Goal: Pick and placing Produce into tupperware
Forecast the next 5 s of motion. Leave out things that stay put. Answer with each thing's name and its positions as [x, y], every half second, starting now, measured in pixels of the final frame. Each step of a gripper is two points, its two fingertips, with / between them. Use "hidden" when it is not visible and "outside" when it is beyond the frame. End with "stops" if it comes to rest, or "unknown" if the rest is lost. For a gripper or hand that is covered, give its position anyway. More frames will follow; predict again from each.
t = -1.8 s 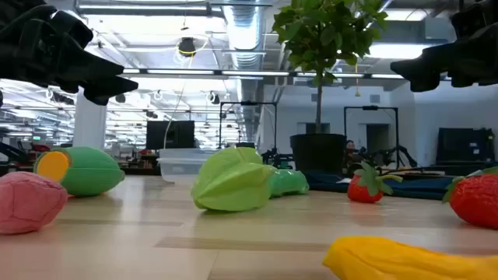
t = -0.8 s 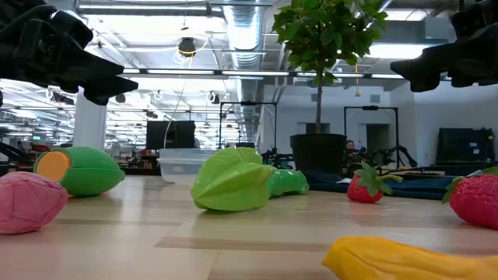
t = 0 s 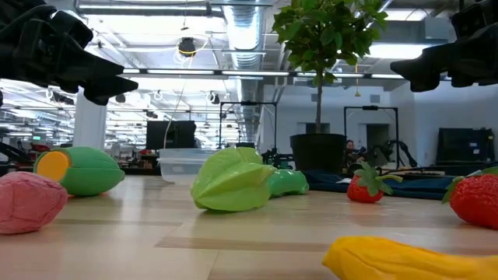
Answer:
robot's left gripper: [137, 87]/[123, 74] [137, 87]/[123, 74] [137, 87]/[123, 74] [137, 87]/[123, 74] [136, 95]/[129, 67] [137, 91]/[130, 66] [138, 92]/[133, 66] [137, 92]/[134, 62] [138, 94]/[135, 65] [137, 97]/[137, 67] [138, 98]/[140, 69]
robot's right gripper: [421, 55]/[391, 67] [421, 55]/[391, 67] [421, 55]/[391, 67] [421, 55]/[391, 67] [414, 57]/[388, 67] [414, 34]/[388, 59] [415, 1]/[392, 46] [405, 15]/[388, 58] [397, 25]/[385, 66] [392, 41]/[385, 80] [407, 41]/[399, 86]

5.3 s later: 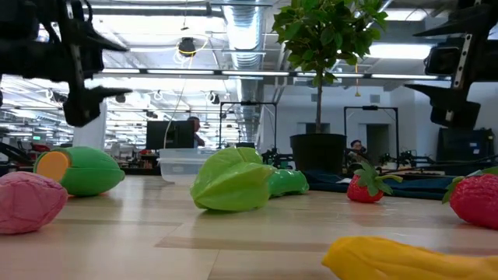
orange toy carrot with green top: hidden hidden hidden hidden hidden hidden hidden hidden hidden [166, 83] [187, 95]
robot's left gripper: [131, 86]/[127, 49] [106, 118]/[109, 95] [88, 152]/[92, 143] [74, 175]/[77, 174] [80, 177]/[82, 176] [81, 176]/[83, 175] [82, 176]/[84, 175] [86, 175]/[88, 174] [110, 164]/[114, 156] [169, 92]/[173, 77] [193, 100]/[199, 90]
robot's right gripper: [413, 38]/[404, 83] [408, 42]/[400, 84] [405, 43]/[398, 85] [404, 44]/[397, 86] [403, 46]/[396, 87] [403, 49]/[397, 90] [403, 49]/[397, 90] [403, 49]/[397, 90] [403, 49]/[397, 90] [401, 52]/[396, 93] [399, 56]/[395, 95]

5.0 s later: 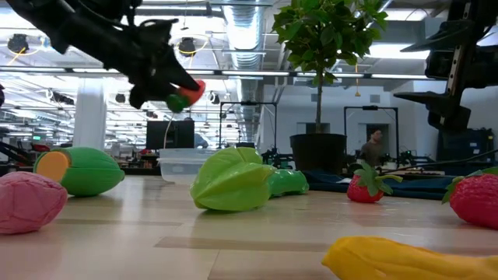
orange toy carrot with green top: [187, 95] [213, 120] [217, 131] [214, 139] [212, 146] [214, 151] [215, 151] [215, 157] [215, 166] stops
robot's left gripper: [193, 100]/[199, 90] [218, 124]/[225, 115] [212, 133]/[218, 132] [210, 135]/[213, 135] [214, 149]/[217, 149] [214, 152]/[216, 153] [214, 153]/[216, 155] [213, 153]/[216, 154] [222, 134]/[225, 128] [211, 66]/[206, 42] [189, 77]/[184, 57]
robot's right gripper: [399, 56]/[395, 95] [399, 56]/[395, 95] [399, 56]/[395, 95] [399, 57]/[394, 96] [398, 58]/[393, 96] [398, 58]/[393, 97] [398, 58]/[393, 97] [398, 58]/[393, 97] [398, 57]/[393, 96] [454, 14]/[445, 67] outside

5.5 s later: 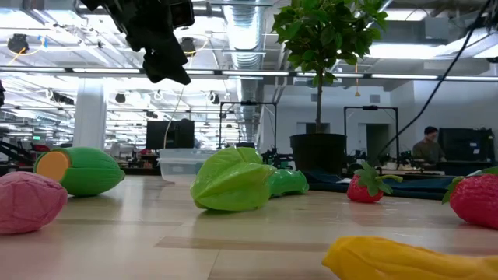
small pink toy fruit: hidden hidden hidden hidden hidden hidden hidden [429, 69] [346, 85] [264, 101] [226, 114]
robot's left gripper: [188, 81]/[184, 63] [190, 82]/[186, 65] [190, 82]/[187, 66] [190, 82]/[188, 66] [191, 83]/[188, 67] [191, 83]/[188, 67] [193, 81]/[191, 65] [198, 30]/[194, 8] outside outside outside
robot's right gripper: outside outside outside outside outside outside outside [421, 58]/[420, 72] [319, 65]/[324, 77] [244, 97]/[252, 107] [213, 105]/[223, 112]

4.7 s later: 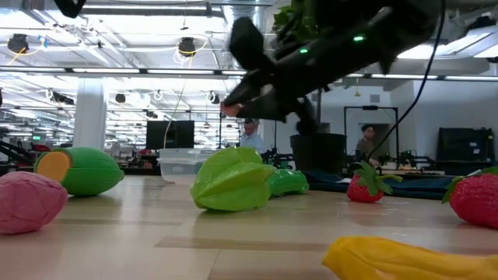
small pink toy fruit: [231, 107] [227, 118] [232, 132] [233, 136] [234, 138] hidden hidden hidden hidden hidden hidden
robot's left gripper: outside outside outside outside outside outside [106, 9]/outside [108, 63]/[107, 41] [128, 68]/[131, 38] [99, 88]/[106, 56] [54, 95]/[60, 58]
robot's right gripper: [225, 106]/[233, 114] [219, 118]/[229, 123] [225, 133]/[234, 137] [228, 138]/[237, 142] [227, 138]/[238, 142] [221, 137]/[237, 145] [216, 105]/[231, 118] [318, 77]/[321, 87] [472, 28]/[462, 46] outside outside

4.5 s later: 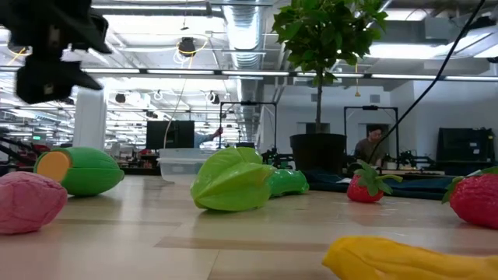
toy corn in green husk: [79, 171] [79, 171] [79, 171] [79, 171] [79, 171] [79, 171] [82, 171] [89, 172] [91, 172] [112, 153] [147, 121]
robot's left gripper: [99, 88]/[106, 56] [54, 95]/[60, 58] [50, 115]/[67, 95] [61, 123]/[81, 104] [92, 127]/[114, 108] [106, 122]/[128, 102] [83, 164]/[108, 151] [90, 186]/[117, 170] [91, 186]/[114, 171] [94, 184]/[113, 171] [128, 162]/[149, 141]

